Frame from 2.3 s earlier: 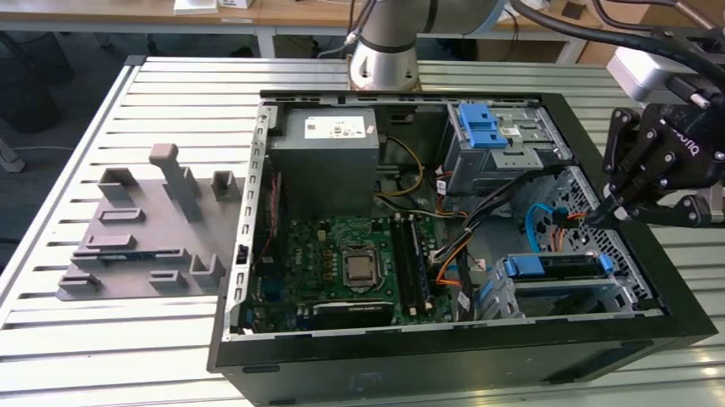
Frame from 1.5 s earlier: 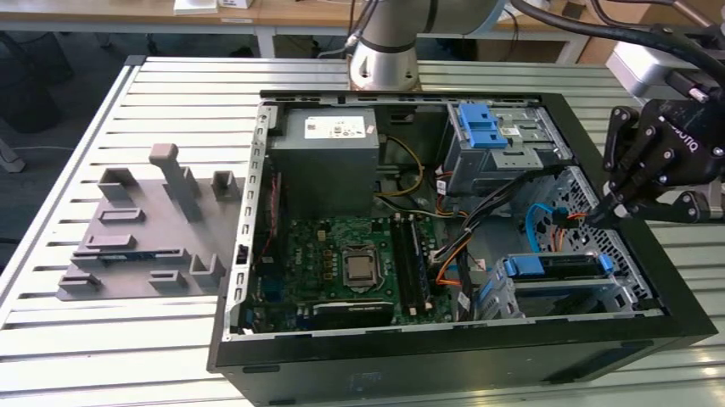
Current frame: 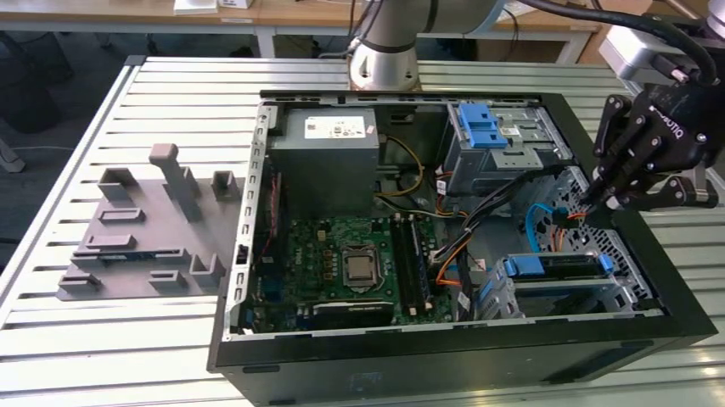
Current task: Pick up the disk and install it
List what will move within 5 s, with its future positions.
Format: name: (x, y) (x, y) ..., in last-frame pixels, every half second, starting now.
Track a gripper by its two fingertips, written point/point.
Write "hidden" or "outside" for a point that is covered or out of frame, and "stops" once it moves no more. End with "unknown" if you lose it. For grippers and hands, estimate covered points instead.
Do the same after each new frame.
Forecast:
gripper: (592, 204)/(595, 211) (593, 203)/(599, 215) (592, 203)/(597, 214) (591, 203)/(596, 215) (590, 206)/(595, 218) (590, 210)/(594, 221) (591, 214)/(593, 218) (586, 214)/(588, 218) (581, 215)/(582, 219) stops

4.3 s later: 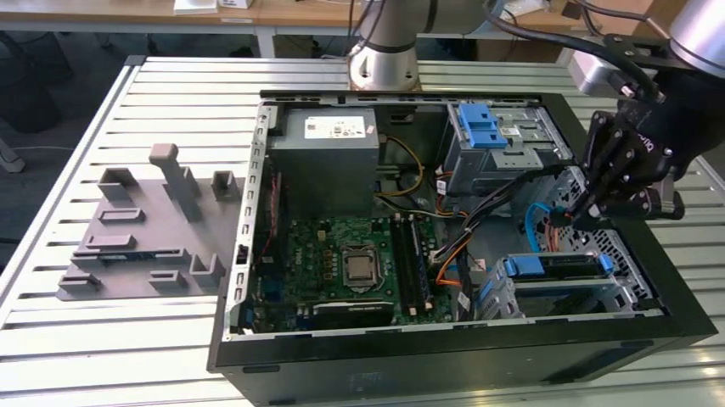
gripper: (580, 216)/(582, 221) (581, 218)/(583, 223) (581, 221)/(583, 226) (581, 224)/(584, 229) (582, 229)/(584, 234) (579, 230)/(582, 235) (578, 232)/(581, 237) (579, 238)/(581, 243) stops

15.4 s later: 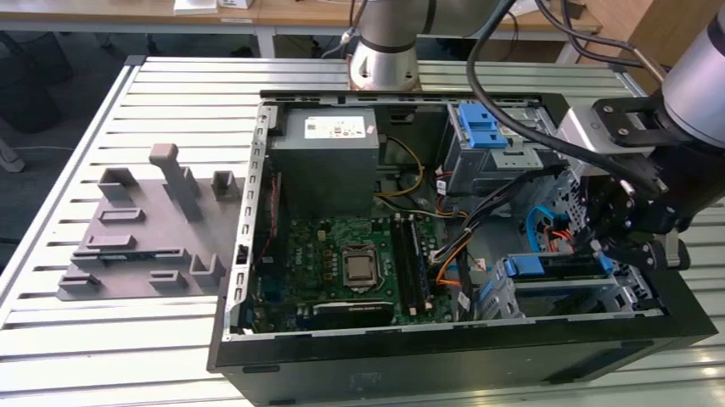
gripper: (584, 247)/(584, 248) (584, 245)/(584, 246) (583, 244)/(583, 244) (582, 243)/(582, 244) (579, 243)/(579, 243) (577, 240)/(577, 240) (573, 239)/(573, 239) (570, 238)/(570, 239) (569, 235)/(569, 236) (567, 230)/(567, 231) (565, 225)/(565, 226)

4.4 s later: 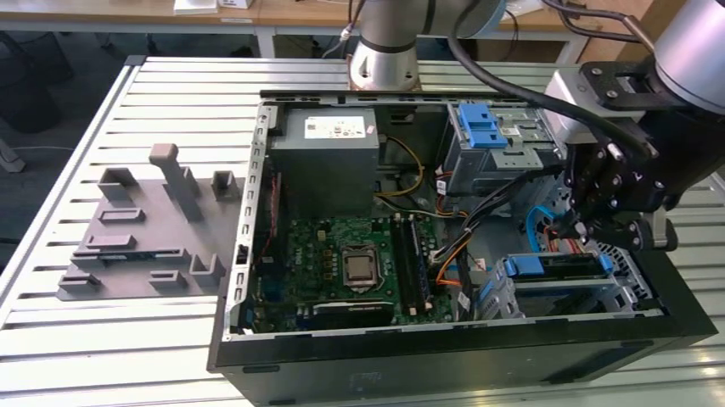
gripper: (567, 232)/(567, 232) (565, 226)/(566, 226) (565, 222)/(565, 223) (565, 219)/(565, 219) (564, 216)/(564, 217) (561, 210)/(564, 216) (556, 205)/(562, 218) (553, 207)/(559, 219) (551, 212)/(557, 225) (551, 216)/(556, 228) (552, 219)/(555, 225)

